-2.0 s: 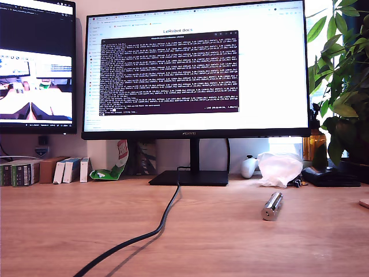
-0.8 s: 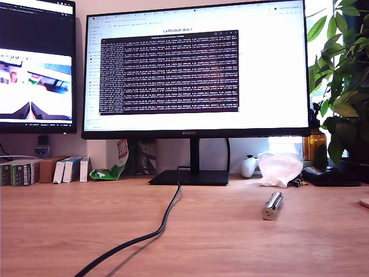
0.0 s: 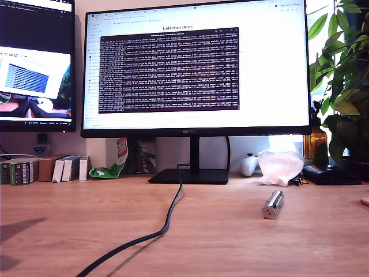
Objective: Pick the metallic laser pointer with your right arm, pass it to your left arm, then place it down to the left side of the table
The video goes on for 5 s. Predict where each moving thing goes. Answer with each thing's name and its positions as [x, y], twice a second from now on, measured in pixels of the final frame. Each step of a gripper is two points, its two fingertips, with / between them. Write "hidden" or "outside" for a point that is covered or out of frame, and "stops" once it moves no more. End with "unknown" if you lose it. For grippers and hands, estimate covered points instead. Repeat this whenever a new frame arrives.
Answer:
metallic laser pointer: [273, 205] [273, 205] [273, 205] [273, 205] [273, 205] [273, 205] [273, 205] [275, 205] [271, 201] [249, 147] [250, 84]
left gripper: outside outside [42, 17]/[41, 21] [55, 11]/[54, 15] [61, 8]/[60, 13] [61, 8]/[60, 13] [61, 8]/[61, 13] [61, 8]/[61, 13] [64, 11]/[63, 17] [70, 19]/[69, 25] [83, 21]/[82, 28]
right gripper: outside [318, 96]/[321, 97] [271, 139]/[278, 140] [268, 165]/[289, 169] [266, 173]/[293, 181] [265, 178]/[292, 187] [266, 194]/[291, 201] [267, 199]/[284, 203] [260, 195]/[273, 197] [239, 139]/[251, 138] [237, 75]/[250, 76]

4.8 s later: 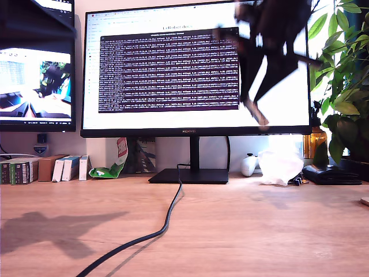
metallic laser pointer: [255, 112] [244, 42] [215, 13] hidden hidden hidden hidden [108, 10] [86, 41] [56, 83] [50, 117]
left gripper: [76, 31]/[75, 37] [94, 5]/[93, 15] [120, 1]/[116, 3] [140, 0]/[134, 2] outside outside outside [122, 2]/[120, 16] [102, 38]/[96, 49] [75, 90]/[65, 96] [69, 123]/[60, 131]
right gripper: [242, 102]/[254, 103] [229, 35]/[244, 35] outside outside outside outside outside outside outside outside outside

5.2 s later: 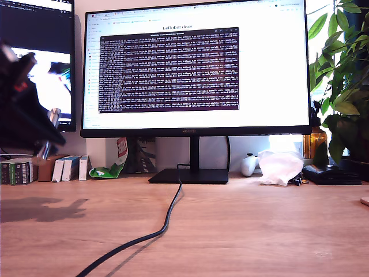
metallic laser pointer: [47, 137] [43, 154] [28, 172] [28, 186] [37, 197] [40, 200] stops
left gripper: [65, 142]/[56, 150] [55, 159]/[44, 166] [36, 184]/[25, 186] [30, 193]/[18, 194] [33, 192]/[19, 193] outside outside outside outside outside outside

